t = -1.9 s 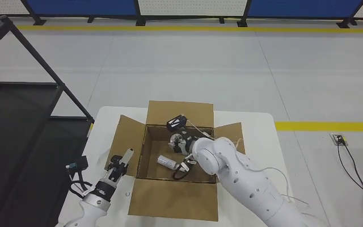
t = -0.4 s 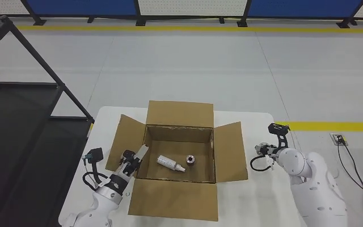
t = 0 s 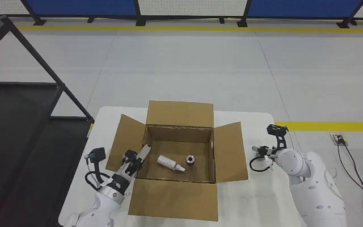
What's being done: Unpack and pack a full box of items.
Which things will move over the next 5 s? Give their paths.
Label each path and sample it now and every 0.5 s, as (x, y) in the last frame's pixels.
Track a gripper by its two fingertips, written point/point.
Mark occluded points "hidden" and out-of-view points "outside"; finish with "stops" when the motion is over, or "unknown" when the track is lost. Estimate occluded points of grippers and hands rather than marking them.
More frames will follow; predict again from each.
small metal cylinder: (191, 161) (191, 161) (191, 161) (191, 161) (191, 161) (191, 161) (202, 151) (213, 142) (240, 156) (258, 170) (258, 172)
robot's left gripper: (133, 154)/(149, 146) (130, 154)/(145, 147) (121, 159)/(132, 151) (107, 164)/(113, 156) (110, 163)/(116, 155) (110, 163)/(117, 154) (111, 162)/(118, 154) (119, 159)/(128, 151) (130, 153)/(143, 146) stops
robot's right gripper: (252, 148)/(275, 153) (252, 138)/(282, 144) (208, 147)/(241, 131) (177, 163)/(201, 142) (180, 168)/(201, 148) (184, 166)/(196, 156) (183, 156)/(188, 151) (199, 143)/(205, 139) (257, 159)/(265, 158) (258, 170)/(265, 171) (256, 171)/(263, 172)

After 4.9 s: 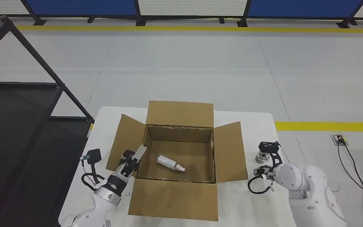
white spray bottle: (171, 163) (171, 163) (171, 163) (171, 163) (171, 163) (171, 163) (171, 163) (171, 162) (172, 157) (172, 148) (173, 141)
robot's left gripper: (132, 154)/(144, 146) (130, 155)/(142, 147) (128, 154)/(140, 146) (121, 153)/(132, 146) (101, 160)/(106, 150) (94, 165)/(96, 155) (95, 163)/(98, 153) (93, 164)/(96, 154) (97, 161)/(101, 151) (105, 157)/(111, 147) (107, 156)/(113, 146)
robot's right gripper: (256, 171)/(263, 172) (255, 172)/(262, 173) (250, 164)/(273, 168) (244, 137)/(278, 136) (178, 154)/(206, 132) (162, 168)/(183, 144) (163, 172)/(183, 151) (169, 168)/(174, 162) (173, 162)/(176, 158) (174, 151)/(177, 147) (174, 145)/(177, 141)

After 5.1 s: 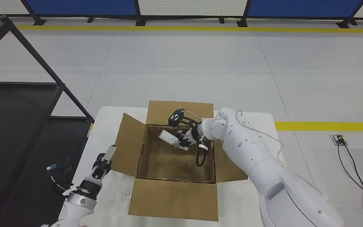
white spray bottle: (173, 140) (173, 140) (168, 136) (186, 141) (202, 143) (252, 140) (275, 148) (274, 163) (272, 165) stops
cardboard box flap: (128, 146) (129, 145) (131, 145) (134, 145) (137, 144) (140, 144) stops
robot's left gripper: (107, 156)/(113, 146) (114, 159)/(122, 150) (118, 160)/(128, 151) (122, 157)/(132, 148) (125, 156)/(136, 148) (127, 157)/(138, 149) (133, 153)/(146, 145) (126, 152)/(138, 144) (114, 151)/(124, 143) (115, 151)/(125, 143) (102, 149)/(107, 143)
robot's right gripper: (174, 145)/(177, 141) (174, 145)/(177, 141) (169, 140)/(171, 135) (184, 144)/(187, 137) (206, 149)/(210, 142) (247, 131)/(252, 128) (280, 162)/(284, 163) (274, 168)/(279, 170) (272, 167)/(278, 170) (271, 159)/(292, 169) (269, 152)/(281, 146)

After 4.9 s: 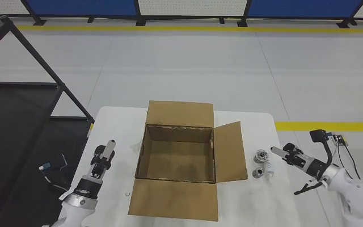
cardboard box flap: (142, 144) (142, 144) (146, 147) (147, 147) (132, 146) (127, 148) (125, 149) (126, 147) stops
robot's left gripper: (106, 148)/(112, 142) (114, 161)/(119, 166) (155, 169)/(171, 177) (161, 173)/(181, 181) (134, 163)/(152, 163) (117, 166)/(135, 160) (118, 167)/(136, 159) (127, 164)/(147, 160) (136, 161)/(157, 161) (134, 159)/(155, 158) (134, 159)/(155, 159)
robot's right gripper: (271, 150)/(286, 148) (258, 158)/(267, 144) (253, 157)/(262, 144) (252, 157)/(262, 144) (251, 157)/(260, 144) (247, 156)/(257, 142) (246, 156)/(256, 143) (254, 155)/(268, 142) (261, 157)/(287, 146) (270, 169)/(302, 160) (264, 167)/(295, 161)

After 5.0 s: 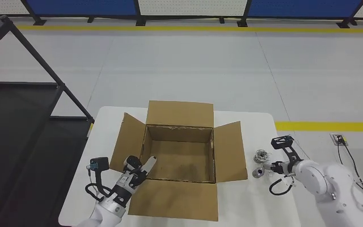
white spray bottle: (269, 166) (269, 166) (269, 166) (260, 157) (252, 147) (241, 140) (223, 141) (201, 140) (182, 140) (180, 147) (174, 158)
robot's left gripper: (134, 159)/(155, 159) (134, 159)/(155, 158) (134, 159)/(155, 158) (134, 159)/(155, 158) (128, 158)/(147, 157) (96, 162)/(108, 157) (96, 163)/(106, 157) (78, 168)/(83, 158) (73, 173)/(75, 164) stops
robot's right gripper: (264, 167)/(295, 161) (263, 166)/(291, 162) (263, 167)/(281, 164) (272, 158)/(277, 157) (277, 138)/(283, 137) (231, 147)/(236, 143) (230, 147)/(235, 142) (188, 140)/(192, 135) (180, 142)/(184, 138) (179, 153)/(183, 148) (174, 161)/(177, 157)

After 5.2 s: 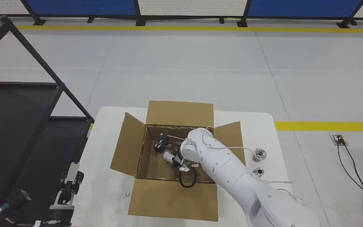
small metal cylinder: (258, 173) (258, 173) (258, 173) hidden hidden hidden (258, 173) (258, 173) (258, 172) (259, 160) (262, 135)
white spray bottle: (174, 160) (178, 157) (181, 155) (178, 159) (174, 163) stops
robot's right gripper: (173, 164)/(176, 159) (166, 170)/(179, 146) (160, 162)/(170, 134) (157, 156)/(168, 126) (170, 159)/(192, 129) (175, 153)/(198, 123) (256, 157)/(294, 143) (255, 181)/(281, 167) (252, 177)/(269, 165) (258, 165)/(262, 162) (269, 131)/(276, 128)

